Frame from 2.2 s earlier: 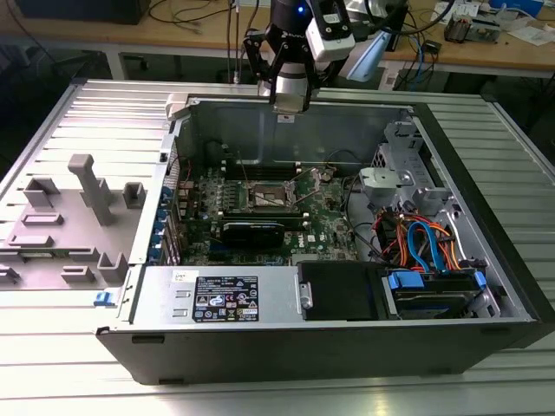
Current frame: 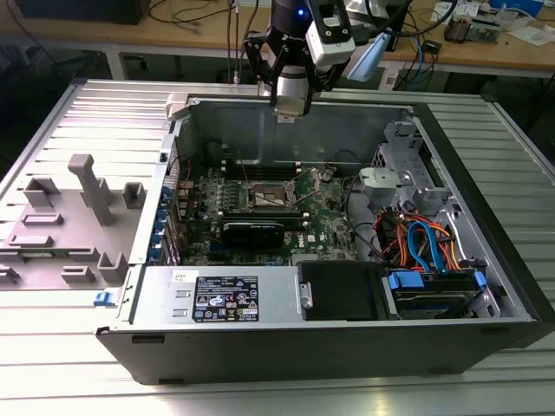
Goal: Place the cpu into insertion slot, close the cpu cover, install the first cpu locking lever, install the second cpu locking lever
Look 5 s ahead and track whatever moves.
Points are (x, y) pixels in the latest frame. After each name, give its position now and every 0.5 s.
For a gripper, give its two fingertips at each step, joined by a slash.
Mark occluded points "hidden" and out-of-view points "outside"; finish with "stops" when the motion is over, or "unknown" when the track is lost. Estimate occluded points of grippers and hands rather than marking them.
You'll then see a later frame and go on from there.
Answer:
silver CPU chip: (290, 107) (290, 107) (290, 107) (290, 107) (290, 108) (290, 109) (290, 111) (290, 112) (290, 114) (289, 117) (288, 120)
gripper: (304, 109)/(275, 105) (304, 110)/(276, 105) (305, 110)/(276, 105) (305, 110)/(276, 105) (305, 111)/(276, 106) (305, 113)/(277, 107) (306, 116)/(278, 108) (306, 118)/(280, 109) (304, 121)/(279, 110) (304, 124)/(280, 112) (303, 127)/(280, 114)

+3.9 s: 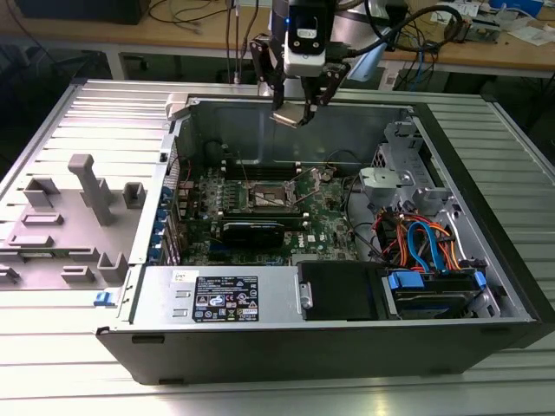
silver CPU chip: (290, 114) (289, 117) (289, 120) (288, 122) (288, 124) (289, 126) (288, 127) stops
gripper: (305, 121)/(279, 110) (304, 124)/(280, 112) (303, 126)/(280, 114) (303, 128)/(281, 115) (303, 131)/(282, 117) (303, 133)/(282, 118) (303, 136)/(283, 121) stops

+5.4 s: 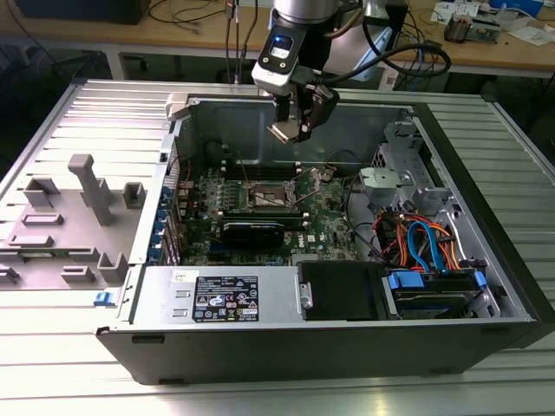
silver CPU chip: (287, 130) (286, 132) (285, 134) (285, 134) (285, 134) (285, 135) (285, 136) (285, 138) (285, 141) stops
gripper: (300, 139)/(283, 123) (298, 142)/(283, 125) (296, 145)/(283, 127) (295, 145)/(283, 127) (295, 145)/(283, 127) (295, 146)/(284, 128) (294, 147)/(286, 129) (293, 149)/(287, 130) (292, 153)/(288, 134) (291, 156)/(288, 138) (290, 158)/(288, 140)

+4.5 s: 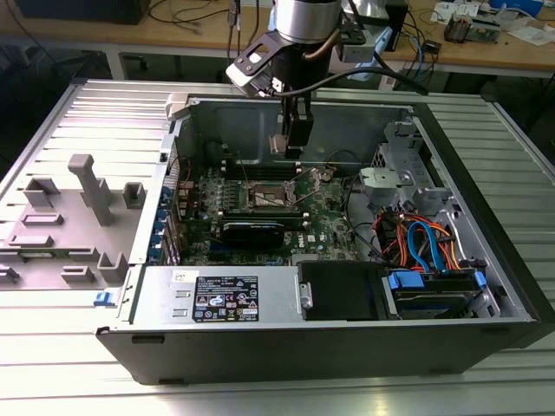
silver CPU chip: (284, 144) (284, 144) (284, 146) (284, 148) (283, 150) (281, 155) (279, 160) (278, 161) (278, 162) (278, 163) (278, 167)
gripper: (291, 156)/(288, 138) (290, 158)/(288, 140) (290, 158)/(288, 140) (290, 158)/(288, 140) (289, 162)/(286, 144) (286, 167)/(284, 148) (284, 172)/(282, 154) (284, 173)/(282, 155) stops

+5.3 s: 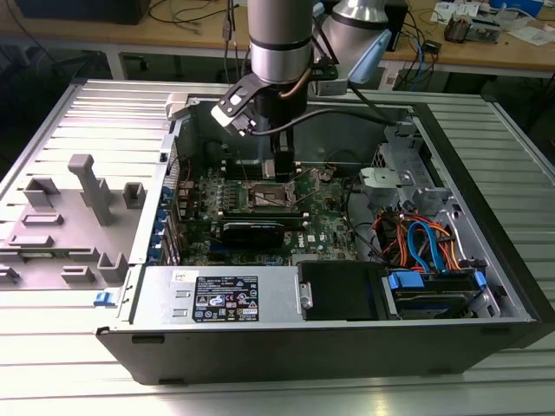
silver CPU chip: (276, 170) (272, 173) (270, 176) (270, 178) (270, 180) (270, 182) (270, 185) (269, 186) stops
gripper: (281, 180)/(279, 162) (277, 183)/(275, 165) (275, 186)/(274, 168) (275, 188)/(273, 171) (274, 192)/(273, 174) (274, 194)/(273, 176) (274, 195)/(273, 178) (274, 198)/(272, 180) stops

